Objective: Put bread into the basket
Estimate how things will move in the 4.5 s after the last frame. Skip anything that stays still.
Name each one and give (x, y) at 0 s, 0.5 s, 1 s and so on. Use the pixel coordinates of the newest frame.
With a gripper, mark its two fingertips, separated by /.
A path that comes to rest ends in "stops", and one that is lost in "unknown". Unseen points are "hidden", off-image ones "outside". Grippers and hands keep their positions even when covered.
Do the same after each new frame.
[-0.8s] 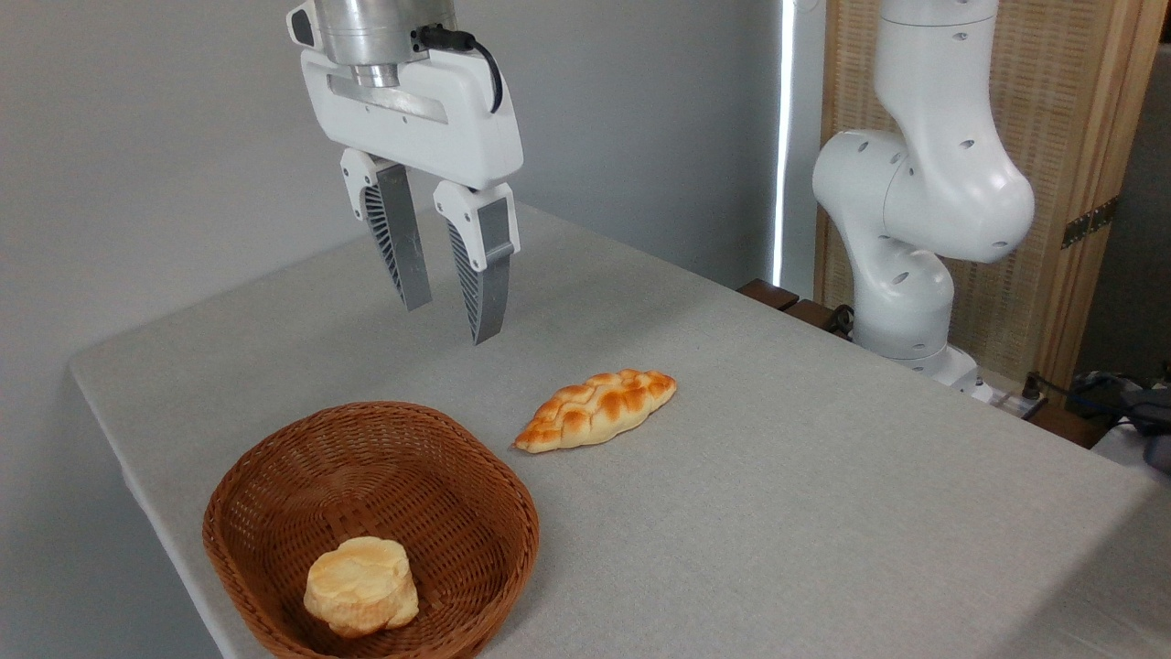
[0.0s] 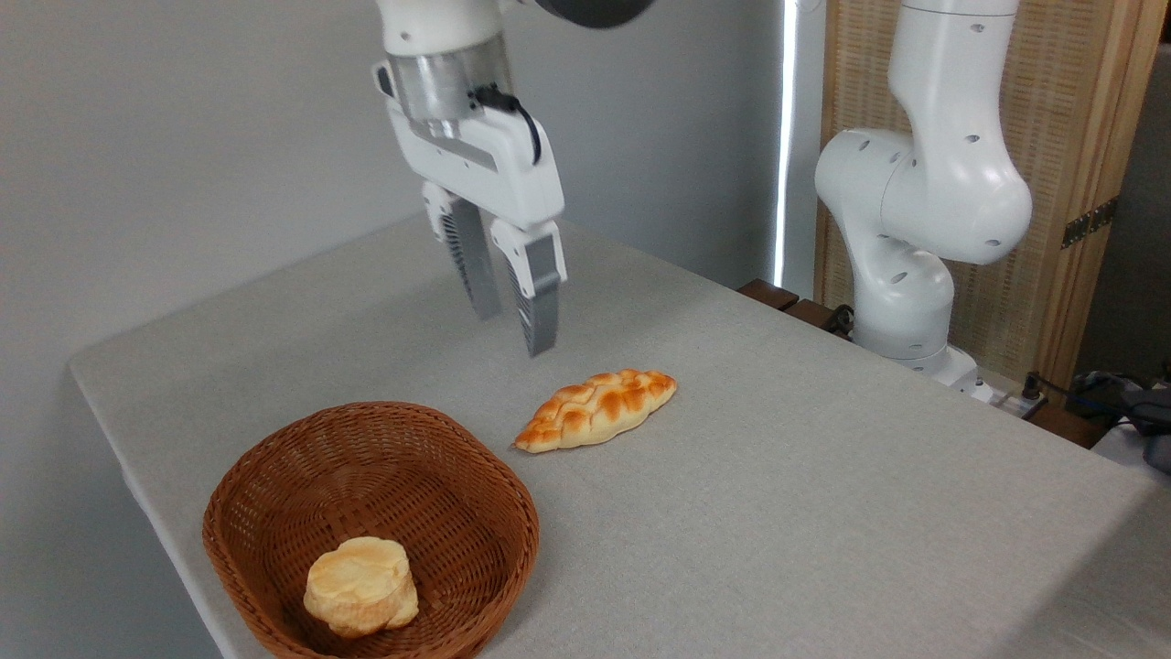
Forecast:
braided bread loaf: (595, 410) (595, 410) (595, 410) (595, 407) (551, 399) (377, 392) (369, 442) (362, 491) (359, 511) (359, 511)
robot gripper: (489, 315)/(542, 351) (529, 349)/(577, 384) (569, 384)/(613, 417) (585, 393)/(622, 422) (545, 384)/(572, 409) (380, 369)/(401, 400) (366, 374)/(392, 413) (351, 379)/(382, 427) (382, 344)/(431, 390) (417, 308)/(483, 348)

